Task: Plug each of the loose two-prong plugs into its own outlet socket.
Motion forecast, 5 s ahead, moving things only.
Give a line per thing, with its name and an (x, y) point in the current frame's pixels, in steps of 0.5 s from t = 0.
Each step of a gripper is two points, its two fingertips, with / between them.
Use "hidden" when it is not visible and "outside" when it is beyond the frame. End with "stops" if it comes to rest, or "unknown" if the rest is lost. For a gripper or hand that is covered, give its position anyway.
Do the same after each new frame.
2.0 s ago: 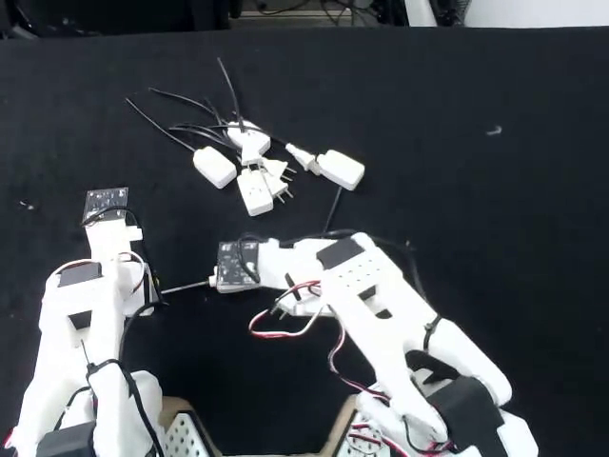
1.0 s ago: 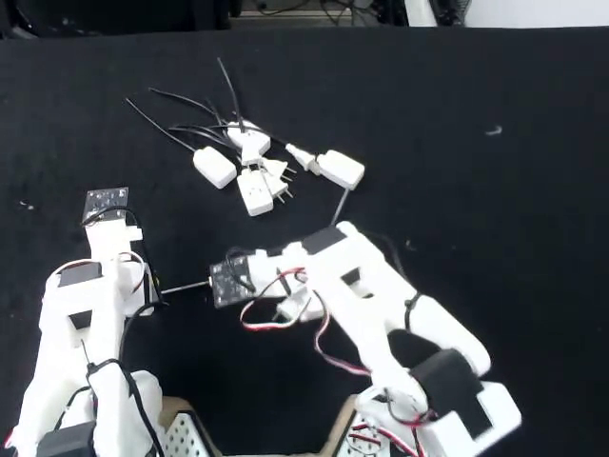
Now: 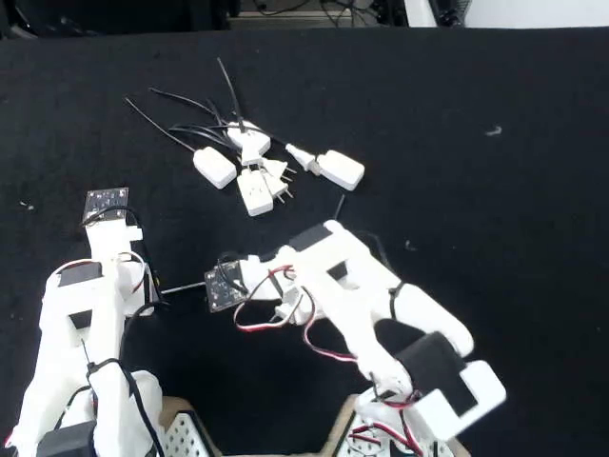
white two-prong plug: (290, 309) (307, 306) (316, 302) (314, 299) (316, 301) (315, 299) (310, 295) (309, 297) (309, 300) (308, 303) (305, 308)
right gripper: (296, 316)/(287, 301) (308, 314)/(309, 298) (314, 310)/(320, 294) (312, 307)/(318, 291) (314, 310)/(320, 294) (313, 308)/(319, 292) (308, 304)/(315, 287) (307, 306)/(314, 290) (307, 309)/(314, 293) (307, 312)/(312, 296) (306, 317)/(308, 300)

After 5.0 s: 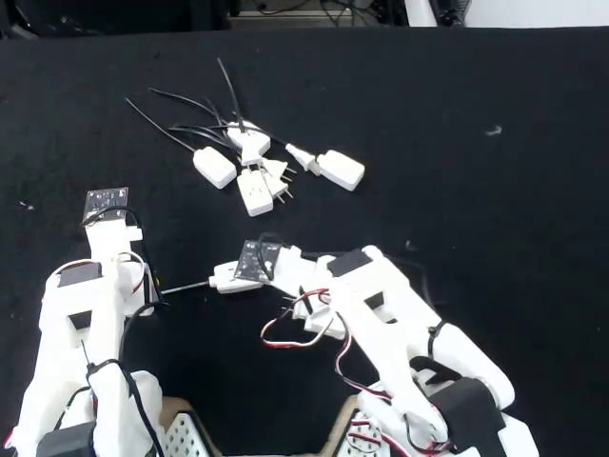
white two-prong plug: (305, 308) (304, 272) (273, 259) (242, 245) (231, 248) (232, 252) (232, 252) (237, 249) (248, 241) (259, 233) (270, 250)
left gripper: (120, 276)/(137, 276) (118, 272)/(137, 272) (134, 251)/(159, 250) (149, 229)/(180, 228) (174, 231)/(205, 230) (183, 237)/(214, 236) (185, 238)/(215, 237) (181, 238)/(211, 237) (171, 238)/(202, 236) (162, 237)/(192, 235) (154, 237)/(184, 234)
right gripper: (306, 317)/(308, 300) (302, 281)/(308, 265) (270, 267)/(278, 252) (239, 254)/(248, 239) (228, 257)/(236, 241) (229, 260)/(237, 245) (229, 261)/(238, 246) (235, 258)/(242, 242) (248, 250)/(252, 234) (262, 242)/(262, 225) (274, 259)/(273, 242)

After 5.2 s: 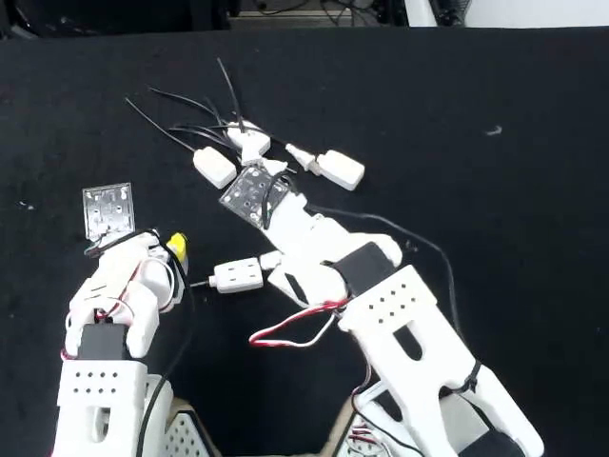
white two-prong plug: (275, 259) (219, 277) (220, 276) (242, 273) (262, 270) (256, 268) (251, 267) (247, 266) (245, 262) stops
left gripper: (150, 237)/(181, 233) (152, 237)/(183, 233) (167, 238)/(197, 237) (155, 243)/(185, 242) (135, 255)/(165, 254) (129, 275)/(157, 275) (124, 295)/(150, 296) (122, 303)/(147, 305) stops
right gripper: (279, 268)/(277, 250) (224, 286)/(221, 268) (224, 285)/(221, 268) (245, 282)/(244, 265) (265, 278)/(263, 261) (261, 276)/(255, 260) (257, 273)/(248, 259) (253, 272)/(244, 257) stops

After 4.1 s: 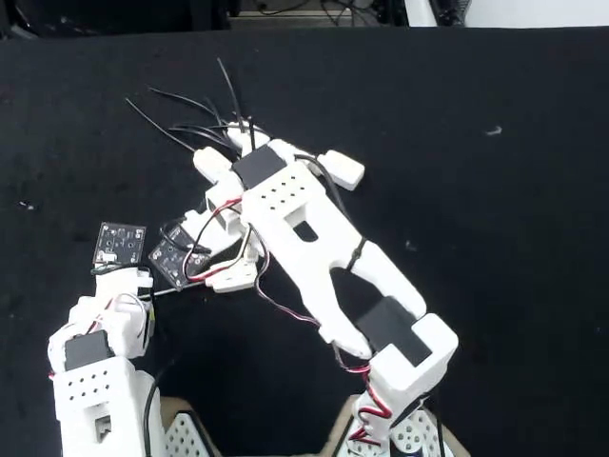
white two-prong plug: (245, 259) (245, 260) (245, 261) (245, 262) (284, 250) (303, 272) (314, 268) stops
right gripper: (250, 266)/(241, 251) (251, 267)/(241, 252) (251, 268)/(241, 253) (251, 268)/(242, 254) (287, 258)/(283, 242) (303, 278)/(304, 262) (318, 274)/(314, 259) stops

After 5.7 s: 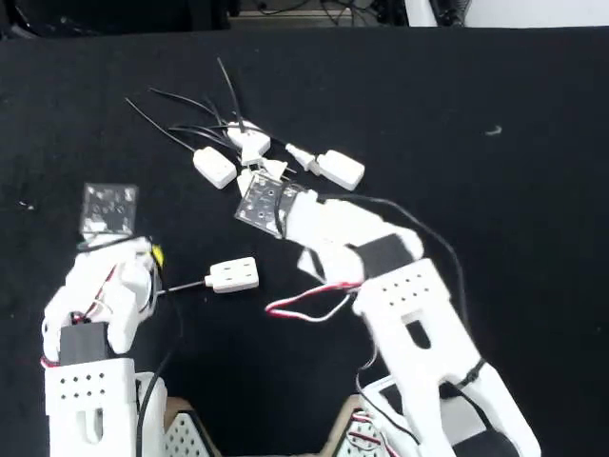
white two-prong plug: hidden (254, 208) (237, 225) hidden hidden hidden (303, 274) (312, 294) (313, 297) (312, 300) (311, 303)
left gripper: (127, 247)/(157, 247) (167, 209)/(199, 207) (165, 208)/(196, 203) (187, 219)/(216, 223) (171, 222)/(201, 223) (172, 224)/(201, 224) (171, 225)/(201, 225) stops
right gripper: (305, 240)/(310, 224) (251, 216)/(261, 202) (234, 233)/(244, 219) (233, 248)/(242, 233) (235, 255)/(243, 240) (230, 264)/(237, 248) (283, 279)/(290, 263) (310, 303)/(317, 286) (311, 306)/(319, 290) (310, 308)/(318, 292) (309, 312)/(317, 295)

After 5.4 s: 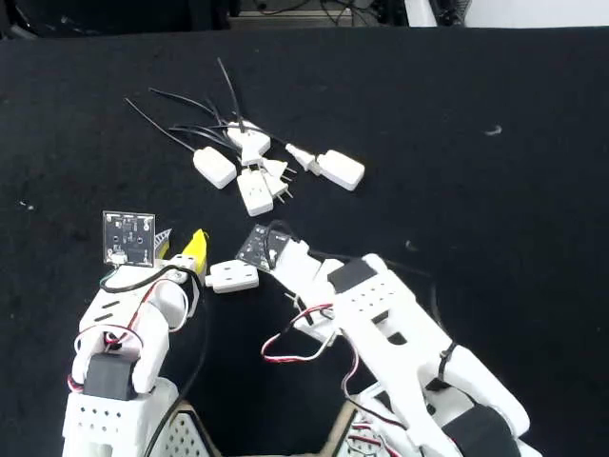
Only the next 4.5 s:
white two-prong plug: (310, 306) (309, 304) (306, 305) hidden hidden hidden (220, 252) (219, 250) (218, 249) hidden
right gripper: (308, 314)/(316, 298) (307, 312)/(315, 296) (304, 313)/(312, 297) (268, 281)/(275, 266) (245, 266)/(252, 251) (231, 263)/(239, 248) (219, 260)/(227, 244) (218, 258)/(225, 242) (217, 257)/(225, 242) (214, 254)/(221, 238)

